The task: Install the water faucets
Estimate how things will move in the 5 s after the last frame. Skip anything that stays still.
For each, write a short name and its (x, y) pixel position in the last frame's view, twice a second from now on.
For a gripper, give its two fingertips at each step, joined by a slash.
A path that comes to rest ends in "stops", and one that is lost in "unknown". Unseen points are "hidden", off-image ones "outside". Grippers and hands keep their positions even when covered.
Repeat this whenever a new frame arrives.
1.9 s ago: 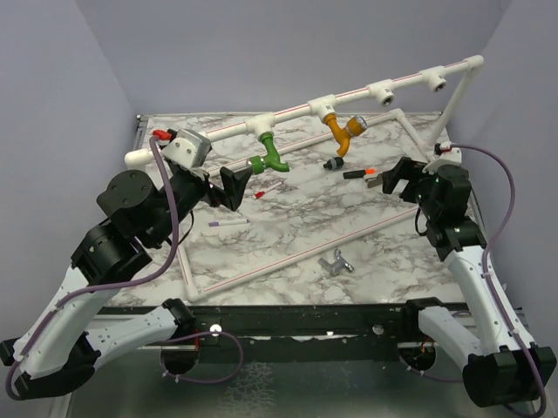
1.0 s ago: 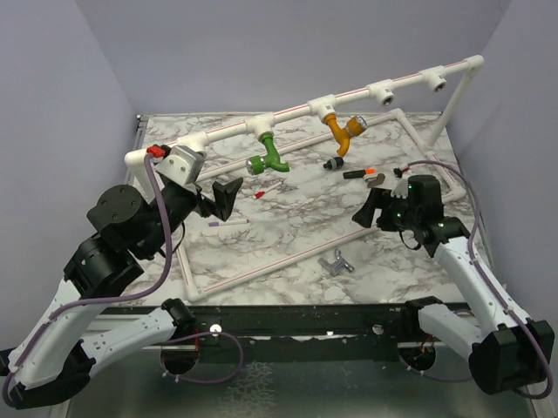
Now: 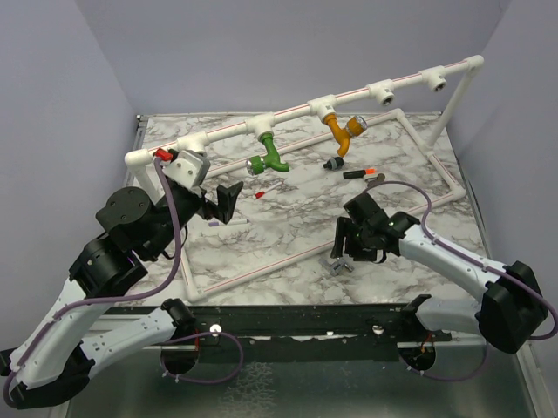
chrome faucet: (336, 263) (336, 263) (336, 263) (337, 263) (337, 262) (342, 257) (334, 246) (315, 234) (288, 258) (274, 266) (269, 273)
robot's left gripper: (205, 157)/(242, 180) (200, 160)/(238, 183) (198, 163)/(235, 186) (198, 164)/(235, 187) (200, 164)/(237, 187) (201, 166)/(238, 188) (204, 174)/(240, 192) (210, 185)/(244, 200) (223, 206)/(255, 217) (240, 231)/(267, 241) (253, 256)/(269, 265)
robot's right gripper: (334, 255)/(354, 258) (334, 261)/(348, 267) (334, 264)/(347, 273) (339, 259)/(351, 269) (338, 258)/(347, 264) (342, 259)/(350, 262) (334, 245)/(342, 245) (314, 232)/(320, 227) (288, 260)/(287, 249) (277, 267)/(272, 257) (269, 273)/(263, 265)

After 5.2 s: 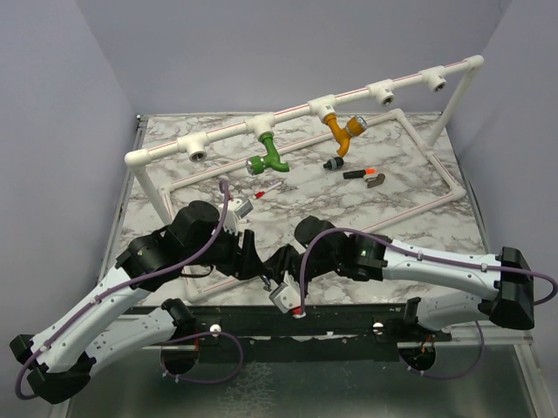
chrome faucet: (267, 276) (267, 277) (267, 277) (267, 278) (266, 278) (266, 265) (265, 246) (268, 226) (270, 214) (269, 206) (268, 206)
robot's left gripper: (255, 262)/(267, 270) (258, 267)/(266, 272) (261, 271)/(262, 272) (262, 272)/(263, 272) (261, 273)/(262, 274) (259, 268)/(260, 268) (257, 248)/(258, 249) (254, 232)/(255, 233) (255, 222)/(255, 223) (252, 214)/(252, 216) (254, 216)/(255, 218)
robot's right gripper: (268, 275)/(262, 268) (267, 276)/(260, 269) (267, 277)/(260, 270) (268, 278)/(261, 270) (274, 271)/(266, 258) (289, 253)/(289, 228) (297, 240)/(315, 220) (288, 244)/(298, 234) (281, 235)/(281, 224) (279, 228)/(273, 215) (281, 224)/(274, 210)

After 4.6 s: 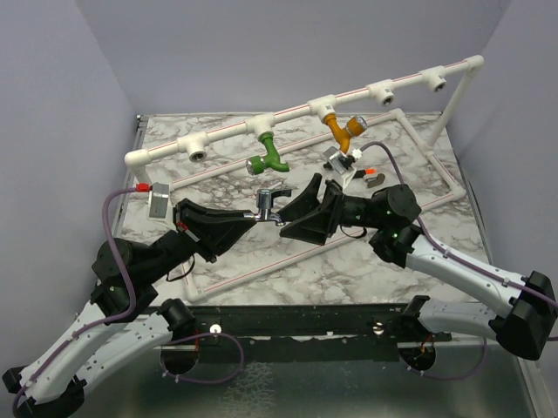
chrome faucet: (269, 206) (268, 206) (267, 205) (263, 203) (259, 201) (259, 201) (260, 201) (262, 200) (288, 183) (325, 163) (382, 145)
robot's left gripper: (252, 215)/(253, 217) (254, 216)/(254, 217) (252, 214)/(252, 216) (249, 213)/(250, 214) (244, 212)/(245, 213) (245, 211)/(246, 212) (245, 211)/(245, 212) (240, 203)/(249, 219) (236, 184)/(256, 206) (240, 145)/(274, 164) (263, 113)/(298, 131)
robot's right gripper: (280, 229)/(274, 215) (277, 221)/(272, 210) (273, 221)/(269, 212) (268, 219)/(265, 211) (265, 218)/(262, 211) (263, 218)/(260, 212) (261, 217)/(261, 215) (264, 218)/(263, 215) (280, 208)/(280, 204) (322, 176)/(326, 172) (386, 156)/(392, 155)

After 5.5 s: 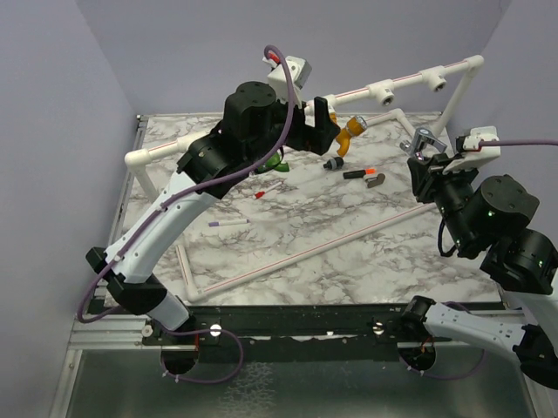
chrome faucet: (421, 145) (417, 149) (413, 153) (411, 154) (407, 154) (408, 154) (397, 153) (376, 150) (360, 147) (355, 147) (353, 146)
white pipe frame with green and orange faucets: (304, 178) (304, 178) (305, 177) (307, 176) (308, 175) (307, 175) (288, 172) (252, 169) (240, 173) stops
robot's left gripper: (307, 114)/(338, 124) (317, 123)/(342, 119) (323, 117)/(338, 106) (329, 115)/(341, 105) (334, 120)/(350, 109) (336, 119)/(342, 115) (317, 117)/(323, 112) (269, 114)/(274, 109) (256, 123)/(260, 118) (237, 119)/(256, 105) (220, 94)/(246, 89)
robot's right gripper: (413, 157)/(419, 156) (405, 162)/(411, 161) (405, 165)/(412, 164) (403, 166)/(410, 164) (398, 166)/(405, 165) (400, 167)/(406, 166) (390, 167)/(396, 165) (372, 162)/(378, 160) (355, 159)/(361, 157) (352, 159)/(358, 157) (351, 157)/(356, 155)

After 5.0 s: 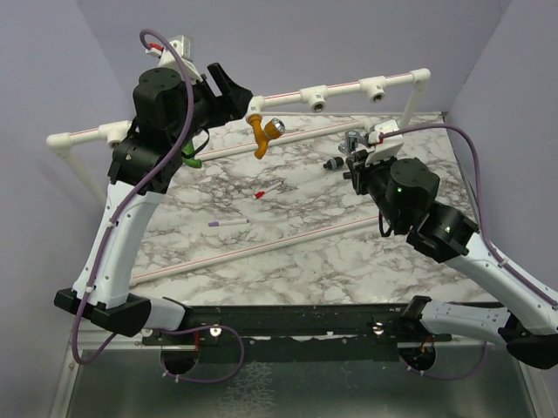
chrome faucet: (353, 145) (346, 149) (338, 152) (334, 154) (334, 147) (331, 133) (327, 121) (326, 117) stops
robot's left gripper: (222, 95)/(247, 89) (194, 87)/(227, 87) (175, 81)/(207, 79) (168, 84)/(199, 80) (173, 83)/(203, 81) (176, 83)/(206, 80) stops
robot's right gripper: (351, 157)/(357, 155) (344, 162)/(350, 159) (335, 164)/(340, 161) (330, 166)/(335, 163) (333, 158)/(338, 155) (327, 142)/(332, 140) (324, 131)/(330, 129) (324, 125)/(330, 124) stops

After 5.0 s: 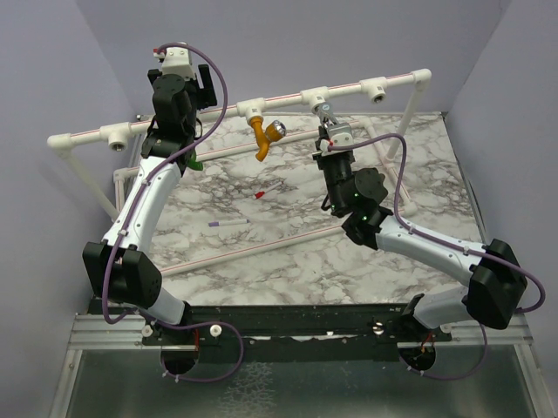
robot's right gripper: (323, 125)/(329, 124) (322, 124)/(328, 122) (321, 123)/(326, 122) (320, 123)/(326, 122) (320, 122)/(325, 123) (320, 121)/(323, 124) (321, 123)/(322, 127) (319, 123)/(319, 127) (318, 121)/(316, 125) (312, 118)/(307, 136) (318, 127)/(317, 147)

